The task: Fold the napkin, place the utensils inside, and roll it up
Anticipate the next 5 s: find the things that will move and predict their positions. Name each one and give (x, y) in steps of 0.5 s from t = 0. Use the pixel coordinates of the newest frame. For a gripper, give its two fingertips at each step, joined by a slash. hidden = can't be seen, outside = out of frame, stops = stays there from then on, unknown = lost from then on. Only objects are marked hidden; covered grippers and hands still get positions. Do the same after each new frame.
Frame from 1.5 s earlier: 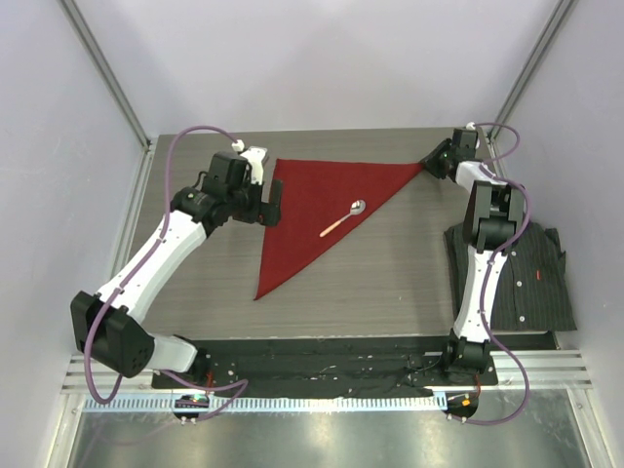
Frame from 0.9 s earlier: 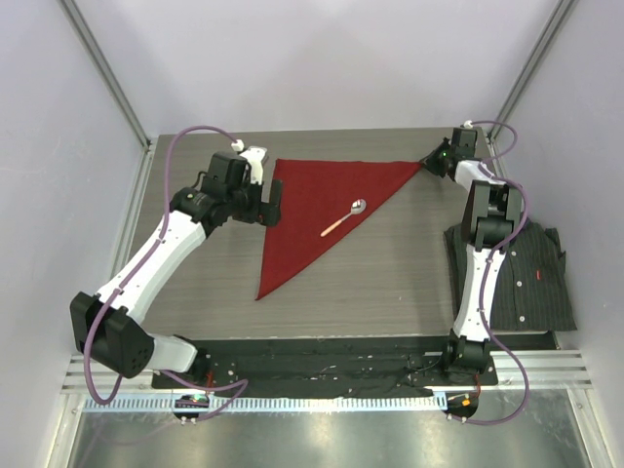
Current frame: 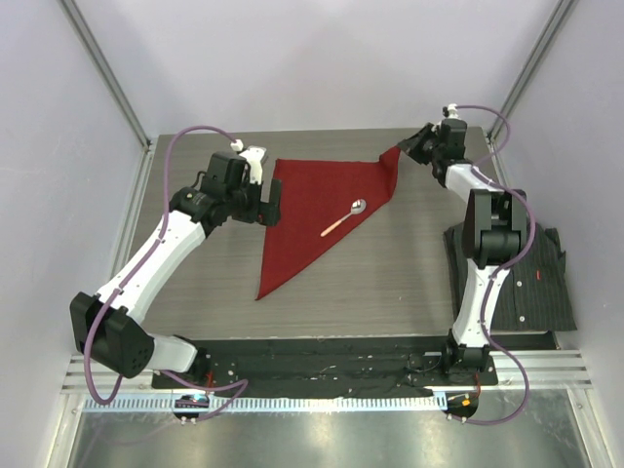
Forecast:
red napkin: (318, 208) (314, 211) (310, 213) (306, 216) stops
robot's left gripper: (247, 209)/(280, 216) (248, 209)/(281, 216) (247, 207)/(280, 214) (248, 207)/(281, 214) (248, 207)/(281, 214) (248, 208)/(281, 214) (229, 261)/(261, 256) (241, 290)/(265, 279) (213, 241)/(241, 227) (193, 229)/(223, 215) (192, 229)/(221, 215)
robot's right gripper: (398, 146)/(398, 146) (352, 182)/(352, 182) (328, 198)/(328, 198) (319, 213)/(319, 213) (316, 226)/(316, 226) (306, 227)/(321, 227) (333, 194)/(349, 195) (357, 196)/(373, 199) (286, 268)/(300, 259) (275, 304)/(282, 284) (265, 301)/(267, 283)

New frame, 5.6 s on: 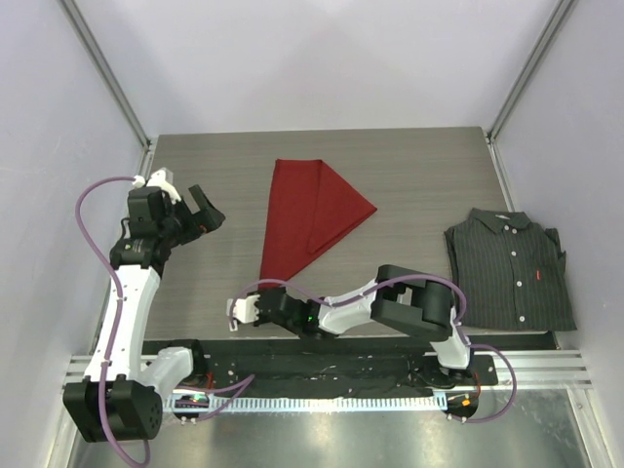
red napkin: (306, 216) (304, 217) (306, 216) (309, 212) (310, 212) (313, 208) stops
robot's right gripper: (260, 296)/(261, 289) (254, 291)/(254, 289) (255, 287)/(255, 287) (274, 248)/(275, 248) (303, 229)/(303, 229) (326, 212)/(327, 212) (346, 206)/(346, 206) (352, 209)/(353, 209) (350, 211)/(367, 209) (352, 198)/(371, 195) (351, 214)/(364, 212)

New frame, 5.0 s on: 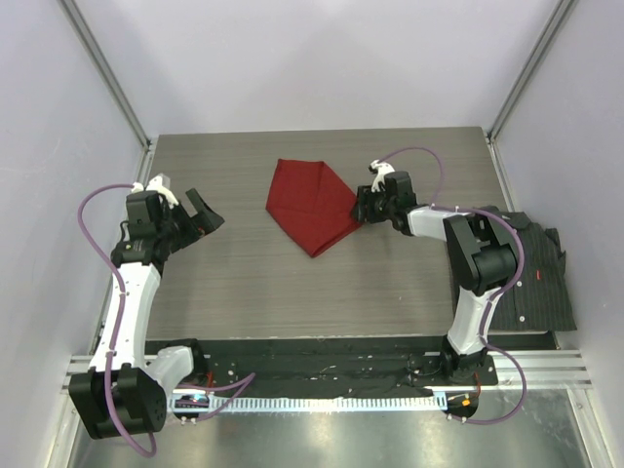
red napkin: (314, 207) (314, 207) (319, 208) (326, 210) (327, 211) (327, 211) (327, 212) (330, 215) stops
robot's left gripper: (195, 234)/(222, 219) (195, 234)/(222, 219) (196, 235)/(223, 219) (196, 235)/(223, 219) (197, 235)/(223, 220) (197, 235)/(224, 220) (201, 237)/(227, 222) (243, 262)/(267, 247) (275, 262)/(293, 251) (286, 259)/(301, 250) (298, 258)/(306, 254)
robot's right gripper: (351, 214)/(364, 212) (356, 216)/(359, 215) (362, 219)/(363, 219) (369, 220)/(374, 220) (362, 224)/(384, 223) (368, 229)/(383, 228) (375, 231)/(376, 230) (373, 243)/(373, 243) (372, 255)/(373, 255) stops

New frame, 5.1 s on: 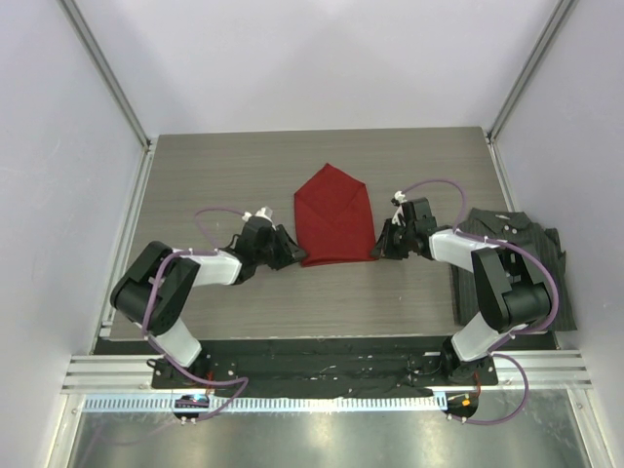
red napkin: (333, 218) (334, 218) (337, 218) (333, 221) (327, 225) (323, 226) (320, 226) (316, 227) (318, 227) (315, 243) (317, 245)
robot's left gripper: (299, 258)/(306, 254) (307, 257)/(308, 256) (307, 257)/(307, 257) (302, 255)/(302, 255) (291, 255)/(291, 255) (286, 253)/(286, 253) (282, 253)/(282, 253) (255, 261)/(276, 246) (237, 267)/(260, 256) (244, 264)/(269, 261) (255, 270)/(280, 271)
robot's right gripper: (373, 255)/(373, 255) (373, 254)/(374, 254) (374, 232)/(386, 234) (326, 260)/(343, 245) (300, 278)/(315, 256) (303, 267)/(315, 250) (318, 263)/(322, 258) (313, 262)/(313, 262) (311, 260)/(311, 259) (307, 282)/(307, 282) (306, 282)/(307, 282)

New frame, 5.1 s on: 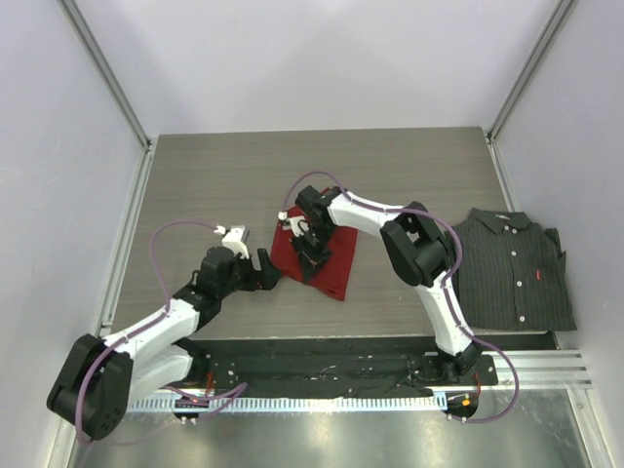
robot's left gripper: (256, 270)/(281, 271) (264, 268)/(280, 268) (277, 261)/(277, 261) (275, 260)/(275, 260) (271, 264)/(272, 263) (270, 264)/(270, 264) (270, 264)/(271, 263) (237, 270)/(261, 263) (238, 274)/(262, 269) (250, 265)/(273, 266) (263, 265)/(287, 272)
robot's right gripper: (307, 282)/(307, 281) (309, 279)/(309, 279) (309, 277)/(309, 277) (310, 259)/(319, 254) (290, 281)/(307, 255) (294, 287)/(305, 263) (305, 278)/(306, 277) (294, 280)/(294, 279) (301, 288)/(301, 288) (304, 286)/(304, 286) (305, 283)/(305, 283)

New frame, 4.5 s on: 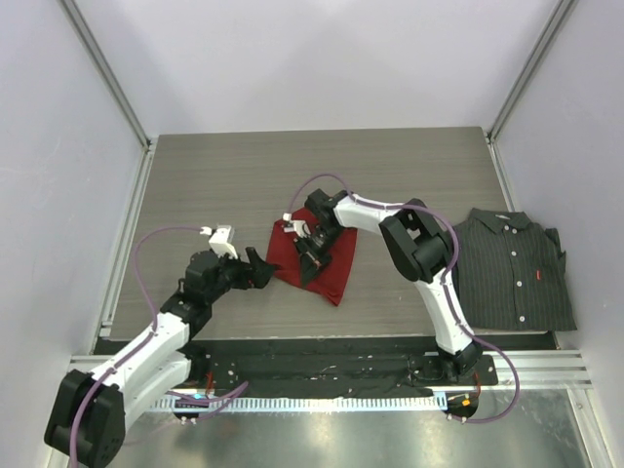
robot's left gripper: (251, 264)/(274, 266) (264, 265)/(287, 272) (268, 261)/(289, 269) (268, 258)/(287, 264) (273, 256)/(287, 261) (282, 256)/(282, 257) (278, 258)/(278, 258) (275, 258)/(276, 258) (271, 257)/(272, 257) stops
robot's right gripper: (304, 285)/(304, 285) (305, 283)/(305, 283) (305, 283)/(305, 283) (305, 283)/(306, 283) (305, 283)/(306, 283) (305, 282)/(306, 283) (313, 271)/(321, 269) (317, 272)/(330, 261) (316, 286)/(327, 273) (322, 288)/(323, 287) (321, 290)/(322, 290)

